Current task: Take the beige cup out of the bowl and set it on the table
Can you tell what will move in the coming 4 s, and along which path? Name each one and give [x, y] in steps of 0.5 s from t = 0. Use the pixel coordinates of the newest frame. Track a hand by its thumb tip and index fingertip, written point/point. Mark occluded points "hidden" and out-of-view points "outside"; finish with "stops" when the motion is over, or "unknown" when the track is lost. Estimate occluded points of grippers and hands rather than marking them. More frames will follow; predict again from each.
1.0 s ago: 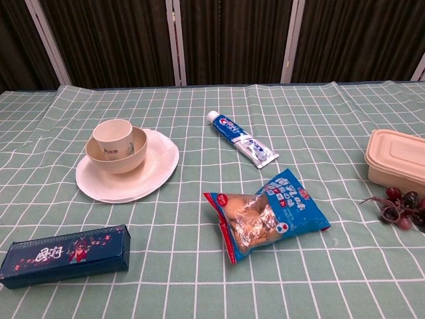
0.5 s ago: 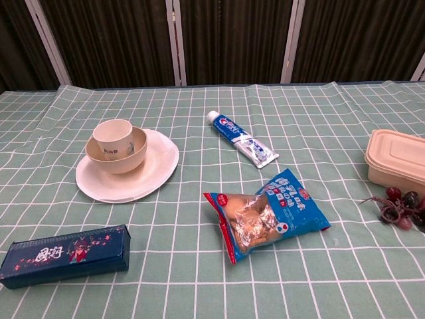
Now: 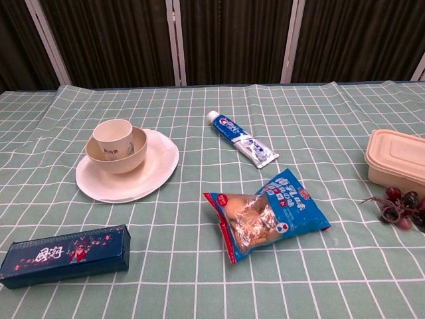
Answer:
beige cup with printed pattern: [115, 140] [115, 140] [115, 140] [115, 140] [96, 111] [26, 146] [14, 184] [16, 177] [18, 180]
five-fingered robot hand: outside [53, 136]/[68, 106] [92, 143]/[100, 126] [108, 150]/[108, 139] [88, 132]/[86, 128] [1, 169]/[0, 163] [0, 197]/[0, 189] [0, 189]/[5, 177] [0, 183]/[23, 156]

